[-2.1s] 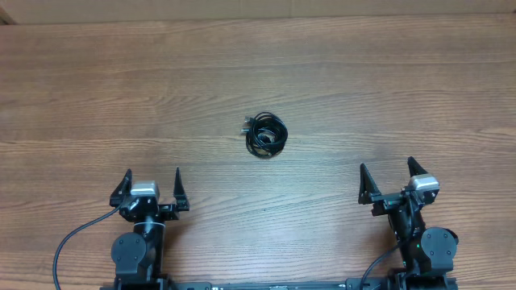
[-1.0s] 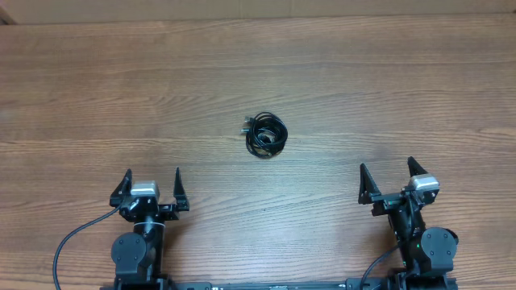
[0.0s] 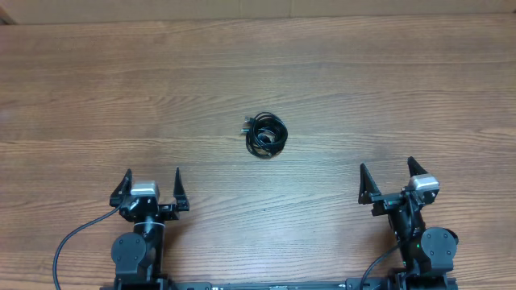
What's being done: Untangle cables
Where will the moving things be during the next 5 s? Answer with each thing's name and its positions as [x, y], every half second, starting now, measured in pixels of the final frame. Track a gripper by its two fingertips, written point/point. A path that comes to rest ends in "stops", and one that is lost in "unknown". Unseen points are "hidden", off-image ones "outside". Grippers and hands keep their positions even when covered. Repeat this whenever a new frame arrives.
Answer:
robot's left gripper: [132, 171]/[176, 169] [136, 170]/[179, 169] [146, 165]/[186, 166] [149, 159]/[190, 166] [136, 156]/[185, 167] [134, 151]/[184, 161] [128, 138]/[181, 148] [146, 122]/[193, 135] [163, 121]/[203, 127] [186, 128]/[218, 124] [188, 131]/[219, 124]
robot's right gripper: [365, 165]/[407, 158] [362, 166]/[404, 158] [333, 192]/[366, 162] [333, 193]/[368, 161] [337, 189]/[374, 158] [344, 184]/[384, 155] [352, 177]/[396, 150] [356, 150]/[399, 127] [335, 124]/[364, 111] [301, 124]/[322, 124] [271, 133]/[299, 130]

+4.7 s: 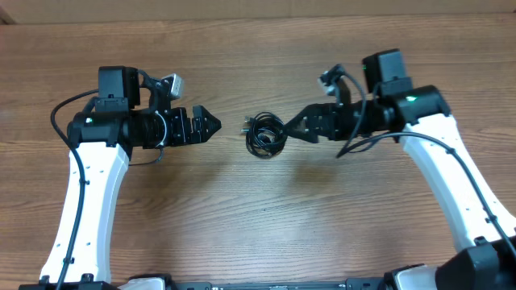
black cable with silver plugs: [265, 134] [265, 134] [265, 134] [265, 134] [265, 134] [265, 134] [265, 134] [264, 134] [264, 134] [255, 130] [240, 125]
black cable with black plugs: [266, 135] [266, 135] [266, 135] [266, 135] [266, 135] [266, 135] [266, 135] [265, 135] [265, 135] [255, 132] [239, 127]
robot's left gripper: [187, 130]/[219, 124] [188, 131]/[219, 124] [188, 130]/[219, 123] [197, 136]/[227, 128] [201, 145]/[231, 135] [172, 158]/[203, 139] [163, 160]/[193, 139] [163, 160]/[193, 139] [163, 160]/[193, 139] [163, 160]/[193, 139] [175, 159]/[203, 137]
robot's right gripper: [285, 131]/[308, 129] [267, 132]/[296, 129] [267, 129]/[298, 131] [256, 132]/[287, 134] [231, 138]/[264, 137] [241, 127]/[277, 125] [246, 122]/[266, 121] [249, 127]/[262, 127] [253, 130]/[259, 130] [250, 130]/[250, 130] [237, 105]/[237, 105]

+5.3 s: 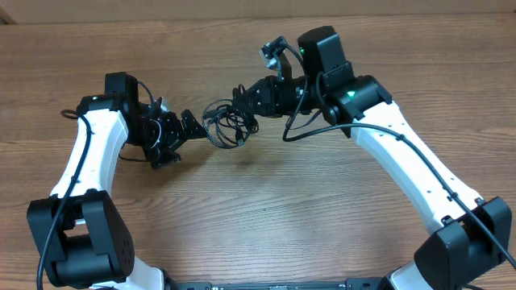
black cable with silver plugs: [231, 122] [237, 122] [243, 123] [247, 124] [239, 126] [237, 126] [237, 126] [236, 134] [241, 137] [228, 148] [229, 151]
black cable with black plugs: [230, 124] [236, 125] [243, 126] [247, 128] [238, 130] [236, 130] [236, 130] [235, 136] [227, 140] [199, 146] [193, 145]
robot's left gripper: [181, 156]/[207, 134] [200, 146]/[219, 131] [203, 142]/[221, 130] [182, 154]/[208, 134] [204, 144]/[226, 131] [209, 140]/[219, 135] [216, 141]/[225, 136] [215, 145]/[216, 145] [195, 122]/[195, 122] [155, 113]/[155, 113] [154, 109]/[154, 109]
robot's right gripper: [237, 105]/[237, 105] [238, 109]/[238, 109] [239, 107]/[239, 107] [246, 104]/[246, 104] [234, 103]/[234, 103] [234, 104]/[234, 104] [234, 104]/[234, 104] [244, 108]/[244, 108] [298, 113]/[298, 113] [321, 115]/[322, 116] [307, 112]/[318, 115]

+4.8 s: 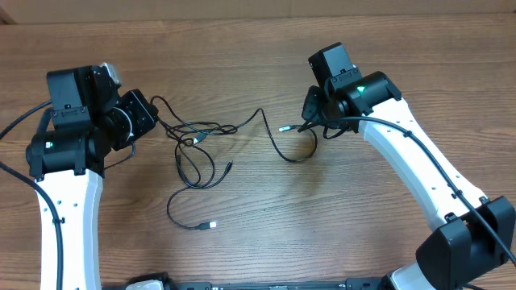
black cable with silver plugs: [229, 151] [229, 151] [229, 151] [228, 151] [229, 141] [230, 130] [232, 124] [233, 118] [237, 99] [240, 77] [226, 66]
black cable with black plugs: [193, 145] [194, 145] [194, 146] [195, 146] [208, 148] [218, 150] [220, 152] [221, 154] [223, 152] [225, 148] [225, 148]
robot's left gripper: [154, 110]/[155, 110] [156, 113]/[156, 113] [158, 116]/[158, 116] [158, 118]/[158, 118] [149, 128]/[155, 123] [146, 132]/[157, 123] [182, 122]/[208, 125] [225, 116]/[252, 133] [232, 110]/[232, 110] [226, 41]/[226, 41] outside
robot's right gripper: [315, 112]/[319, 114] [285, 107]/[307, 114] [238, 115]/[267, 123] [239, 125]/[245, 127] [248, 91]/[248, 91] [260, 9]/[260, 9] [265, 17]/[265, 17] [261, 23]/[261, 23] [293, 27]/[293, 27] [329, 57]/[361, 71] [307, 78]/[346, 93]

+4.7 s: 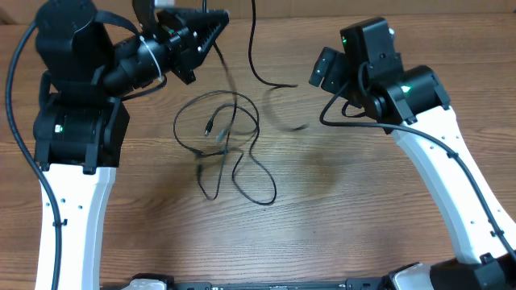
black cable with silver plugs: [242, 68] [215, 65] [188, 61] [173, 79] [146, 92] [106, 97] [79, 95] [68, 88] [80, 76] [101, 68] [116, 71]
robot's left gripper: [223, 15]/[223, 15] outside outside [140, 26]/[140, 26] outside outside outside outside [55, 20]/[56, 20] [74, 63]/[95, 59] [119, 65]/[139, 57]
robot's right gripper: [318, 68]/[357, 84] [303, 80]/[341, 95] [293, 90]/[332, 101] [290, 98]/[329, 108] [284, 103]/[321, 113] [282, 104]/[319, 114] [283, 106]/[320, 116] [284, 109]/[321, 119] stops

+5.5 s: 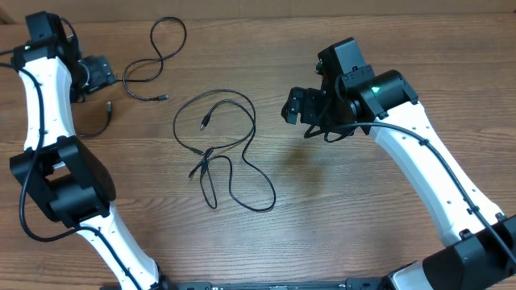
black cable with silver plugs: [134, 74] [131, 77] [131, 77] [131, 77] [132, 76] [131, 46] [118, 49] [106, 51] [96, 52] [87, 48] [77, 43]
robot's left gripper: [81, 95]/[112, 80] [57, 124]/[91, 105] [54, 135]/[83, 116] [69, 128]/[80, 121] [73, 123]/[73, 123] outside [41, 79]/[77, 67] [105, 80]/[134, 71] [125, 86]/[145, 84] [88, 42]/[88, 42] [55, 48]/[94, 50]

